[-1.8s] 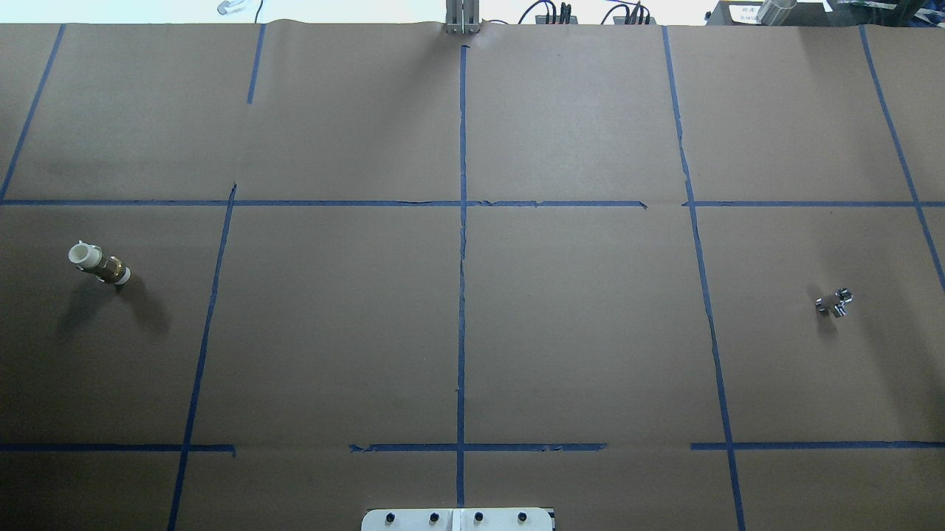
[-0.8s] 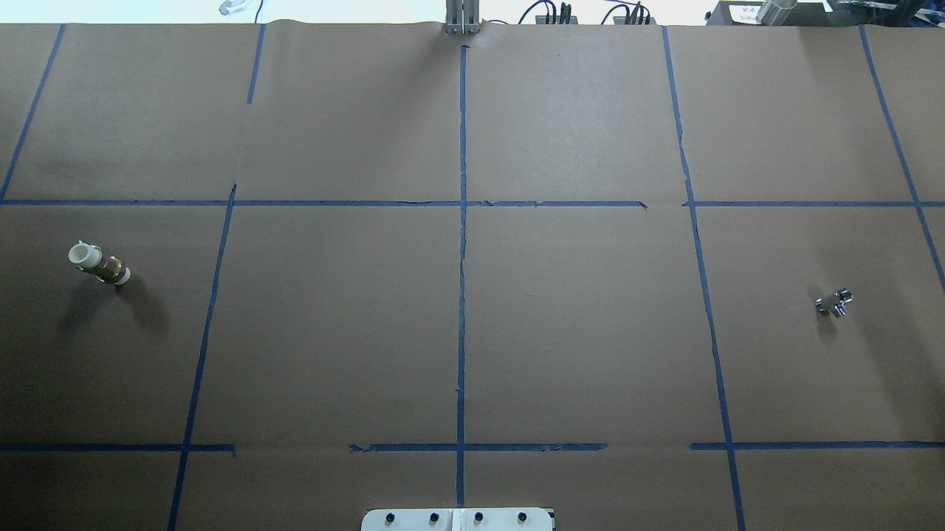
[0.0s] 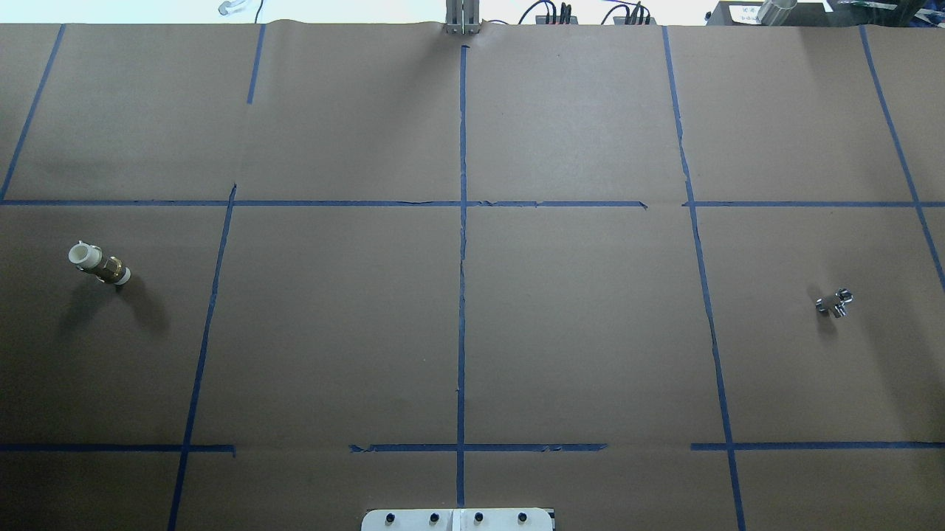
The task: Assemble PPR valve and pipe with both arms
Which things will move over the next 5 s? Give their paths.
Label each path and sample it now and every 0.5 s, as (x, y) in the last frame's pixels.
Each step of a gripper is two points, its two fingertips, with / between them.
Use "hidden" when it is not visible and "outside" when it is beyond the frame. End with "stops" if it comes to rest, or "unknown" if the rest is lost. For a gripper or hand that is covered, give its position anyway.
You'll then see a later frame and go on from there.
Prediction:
white and brass pipe fitting: (99, 264) (99, 264) (99, 264) (99, 264) (99, 264) (108, 260) (158, 232) (243, 240) (388, 284) (457, 307) (464, 311)
robot's left gripper: outside outside/(54, 244) (36, 246)/(96, 240) (55, 252)/(112, 248) (72, 260)/(118, 258) (91, 256)/(117, 255) (121, 233)/(147, 231) (255, 243)/(279, 240) (393, 292)/(416, 290) (446, 300)/(469, 298) (450, 304)/(472, 303)

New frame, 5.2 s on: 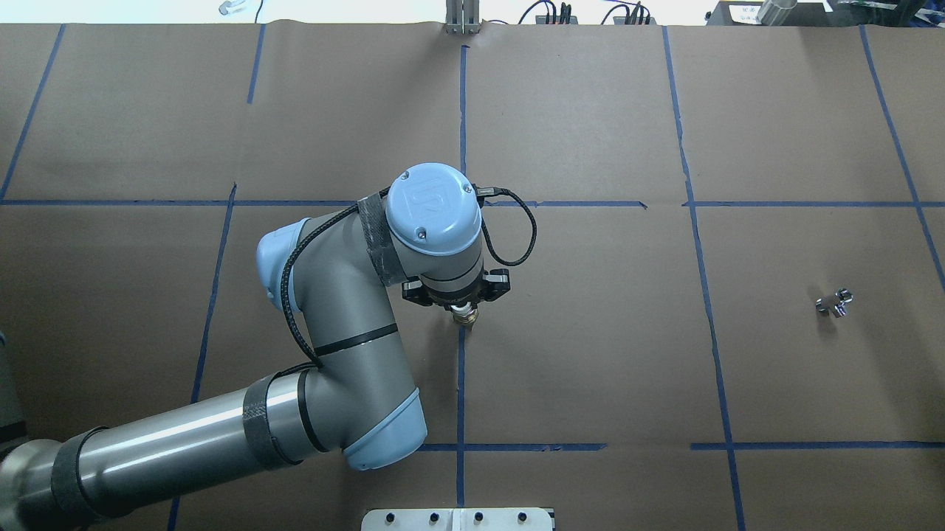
robot's left gripper: (450, 305)/(473, 303) (450, 308)/(472, 306) (448, 308)/(471, 307) (433, 308)/(486, 304) (432, 302)/(491, 298) (392, 296)/(454, 290) (369, 293)/(432, 286) (364, 295)/(428, 287) stops
robot's right gripper: outside outside outside outside outside (880, 296)/(924, 283) (824, 319)/(870, 304) (811, 321)/(857, 305) (802, 316)/(847, 300) (812, 316)/(841, 307) (819, 304)/(833, 299)

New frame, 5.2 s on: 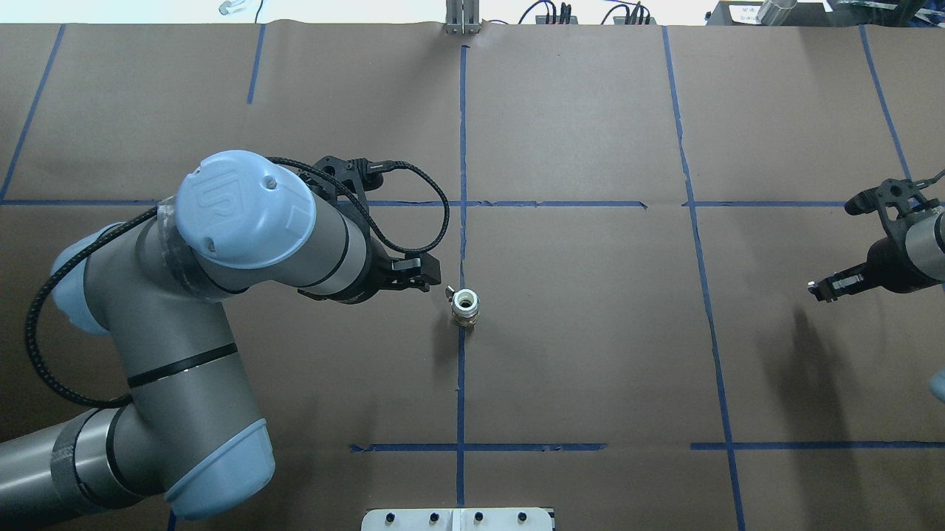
small chrome valve: (825, 285) (759, 274) (632, 278) (504, 281) (463, 286) (463, 292) stops
robot's left gripper: (360, 292)/(424, 284) (338, 287)/(402, 279) (285, 285)/(348, 281) (242, 289)/(305, 288) stops
robot's right gripper: (815, 298)/(829, 293) (747, 283)/(762, 283) (578, 270)/(595, 274) (463, 273)/(481, 279) (448, 285)/(465, 292) (451, 294)/(467, 301) (456, 297)/(472, 304) (454, 298)/(471, 304) (454, 301)/(470, 307) stops

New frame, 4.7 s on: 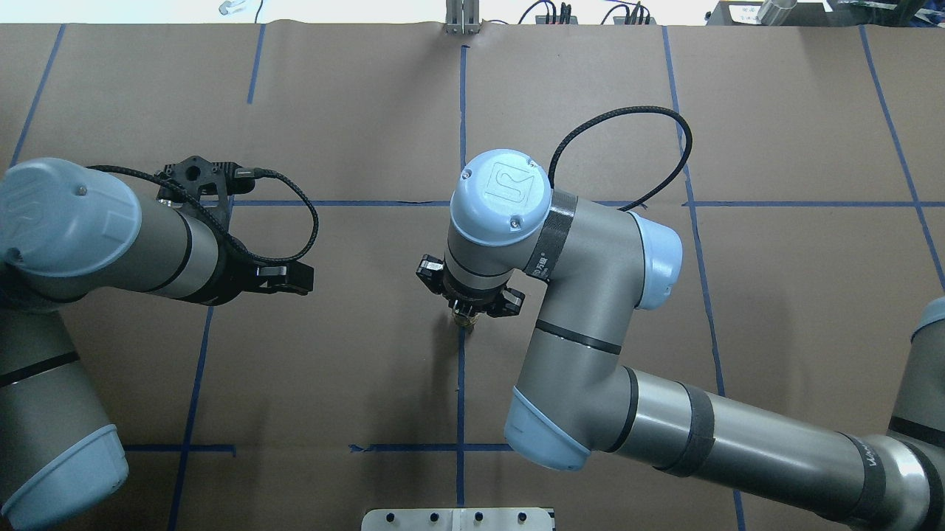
robot's left gripper: (241, 288)/(304, 287) (241, 288)/(304, 287) (238, 288)/(302, 287) (224, 282)/(288, 284) (159, 268)/(222, 280) (51, 234)/(111, 253) outside outside outside outside outside
robot's right gripper: (455, 305)/(471, 311) (450, 305)/(476, 316) (444, 303)/(477, 316) (455, 288)/(516, 313) (563, 270)/(627, 291) (670, 274)/(734, 283) (784, 262)/(844, 263) (925, 234)/outside outside outside outside

